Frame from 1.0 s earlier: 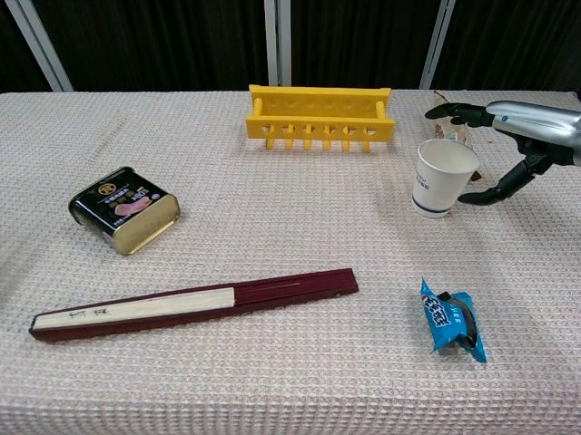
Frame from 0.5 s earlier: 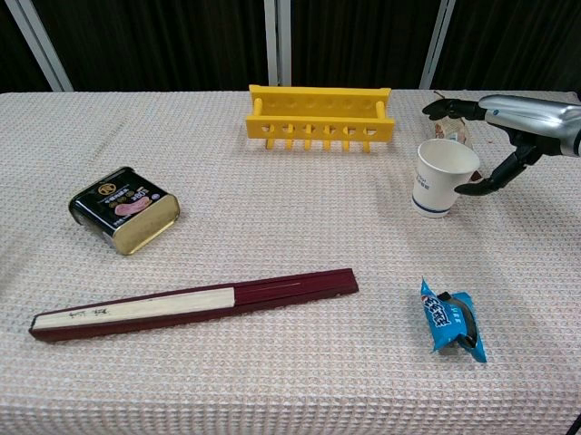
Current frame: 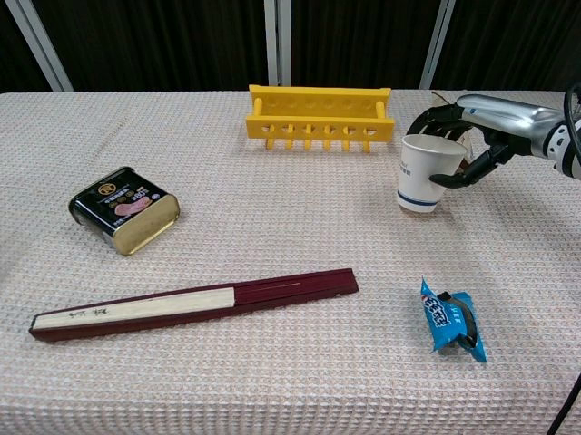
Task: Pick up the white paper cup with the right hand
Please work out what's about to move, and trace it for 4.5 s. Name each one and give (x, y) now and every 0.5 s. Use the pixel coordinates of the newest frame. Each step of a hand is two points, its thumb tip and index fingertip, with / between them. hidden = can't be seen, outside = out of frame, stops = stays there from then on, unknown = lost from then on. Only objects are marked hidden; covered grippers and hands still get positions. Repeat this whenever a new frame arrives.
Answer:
white paper cup: (428, 171) (358, 168) (352, 183) (364, 184) (367, 184) (353, 179) (348, 184) (354, 197) (359, 199) (359, 199)
five-fingered robot hand: (431, 179)/(407, 135) (364, 172)/(352, 130) (369, 195)/(346, 135) (401, 202)/(347, 133) (376, 214)/(330, 169) (347, 205)/(320, 160) (338, 203)/(318, 154) (368, 203)/(344, 144) (406, 193)/(380, 119) outside

